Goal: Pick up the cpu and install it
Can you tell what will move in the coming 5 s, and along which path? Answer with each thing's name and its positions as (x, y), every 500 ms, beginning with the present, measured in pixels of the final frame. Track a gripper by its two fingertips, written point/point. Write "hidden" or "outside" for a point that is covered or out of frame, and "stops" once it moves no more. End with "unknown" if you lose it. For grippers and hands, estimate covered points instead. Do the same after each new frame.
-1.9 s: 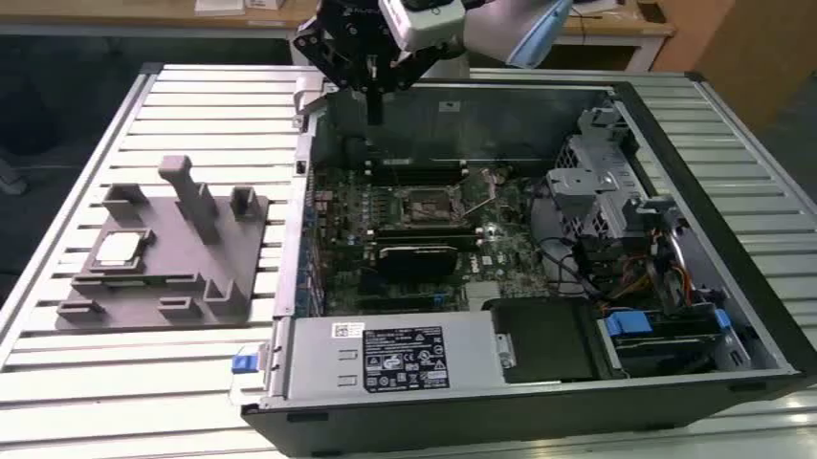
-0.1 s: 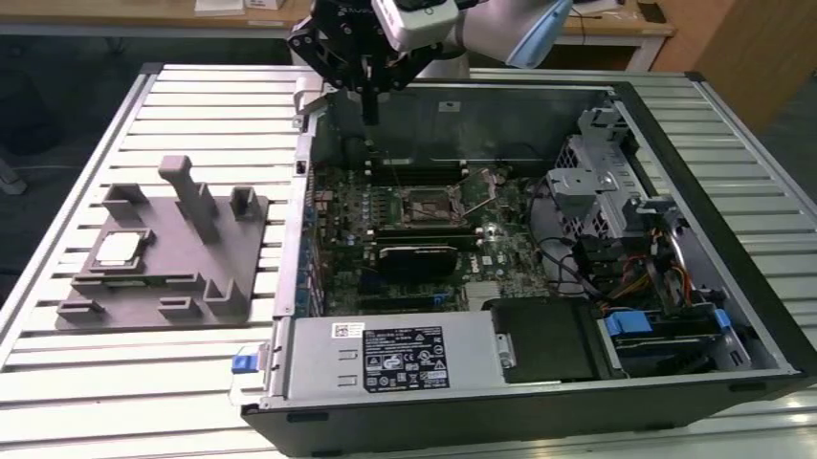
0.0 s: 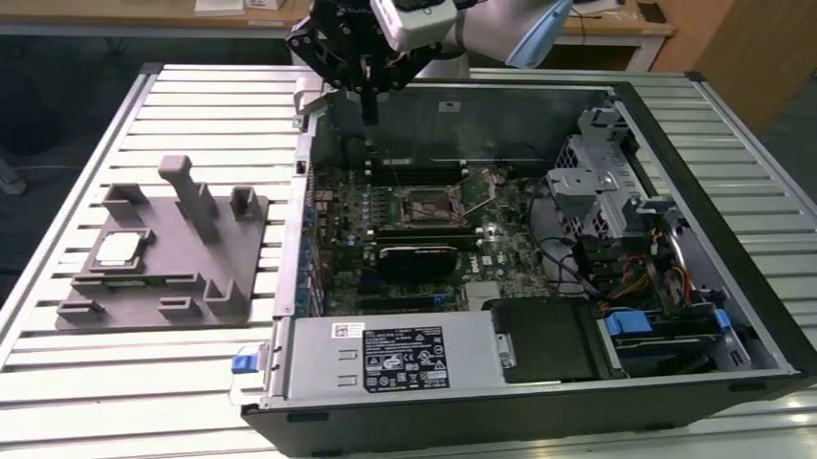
gripper: (373, 133)/(373, 133) (371, 133)/(371, 133) (369, 133)/(368, 133) (365, 133)/(365, 133) (361, 133)/(361, 133) (357, 133)/(356, 133) (352, 134)/(351, 134) (347, 134)/(346, 134) (340, 134)/(340, 134) (334, 134)/(334, 134) (328, 134)/(328, 134)

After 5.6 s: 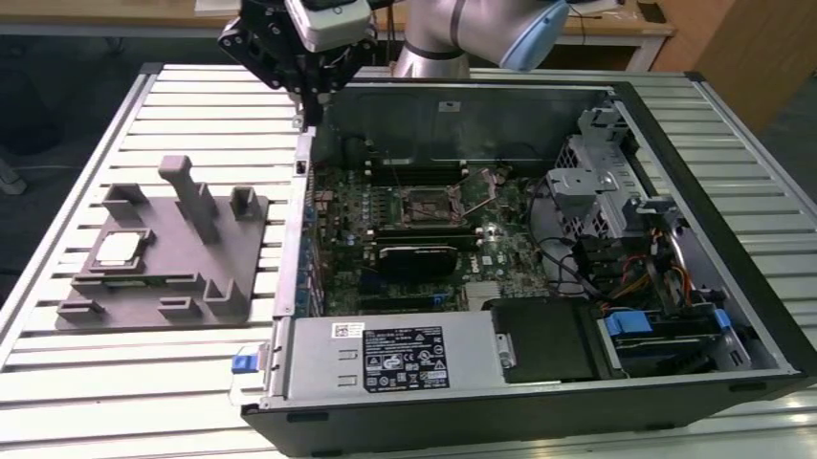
gripper: (321, 134)/(321, 134) (315, 135)/(314, 135) (307, 135)/(307, 135) (300, 136)/(299, 136) (294, 137)/(293, 137) (287, 138)/(286, 138) (279, 141)/(278, 141) (271, 144)/(270, 144) (261, 146)/(261, 146) (251, 148)/(250, 148) (239, 150)/(239, 150)

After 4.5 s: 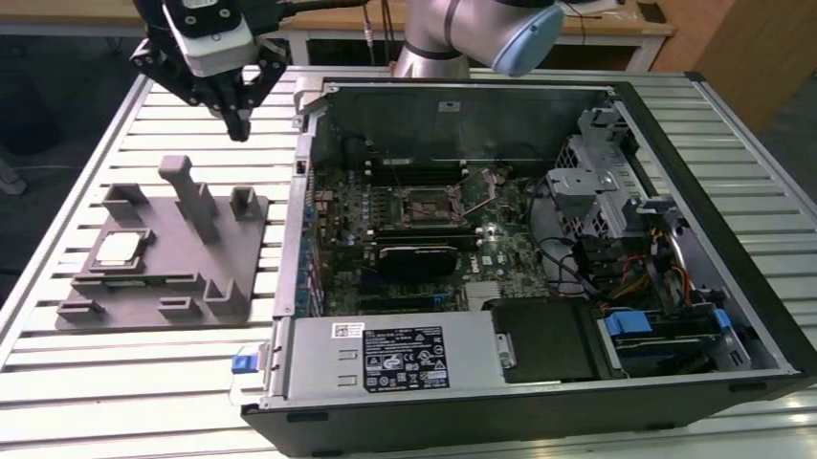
gripper: (251, 148)/(250, 148) (239, 150)/(239, 150) (227, 152)/(227, 152) (215, 154)/(215, 154) (202, 156)/(202, 156) (190, 160)/(189, 160) (180, 163)/(179, 163) (170, 166)/(170, 166) (161, 170)/(161, 170) (152, 175)/(151, 175) (142, 180)/(142, 180)

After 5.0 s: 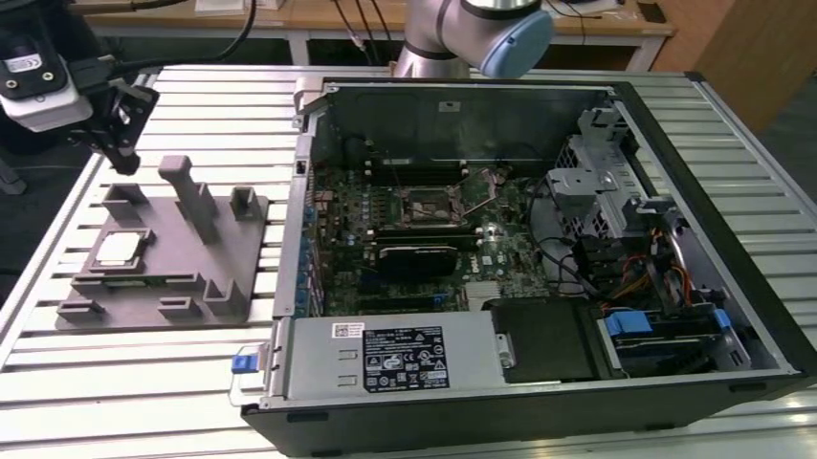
gripper: (142, 180)/(142, 180) (134, 185)/(133, 185) (130, 190)/(129, 190) (127, 193)/(126, 193) (126, 193)/(125, 193) (126, 193)/(125, 193) (124, 193)/(124, 193) (122, 196)/(122, 196) (121, 201)/(120, 201) (121, 207)/(120, 207) (121, 211)/(120, 211)

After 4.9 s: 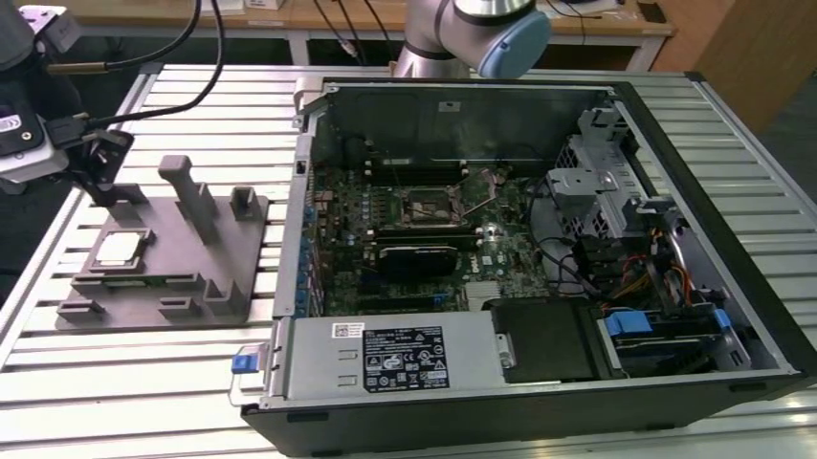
gripper: (121, 211)/(120, 211) (120, 216)/(119, 216) (118, 220)/(118, 220) (118, 225)/(118, 225) (118, 230)/(118, 230) (118, 234)/(118, 234) (120, 239)/(119, 239) (121, 243)/(121, 243) (124, 247)/(123, 247) (127, 250)/(127, 250) (129, 251)/(129, 251)

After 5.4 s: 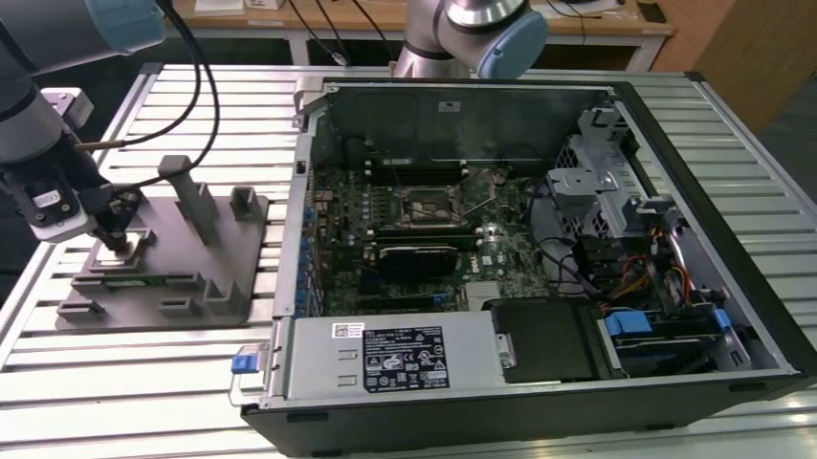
gripper: (129, 252)/(128, 252) (128, 252)/(128, 252) (133, 252)/(123, 252) (140, 251)/(116, 252) (146, 250)/(108, 252) (147, 251)/(108, 253) (149, 253)/(110, 255) stops

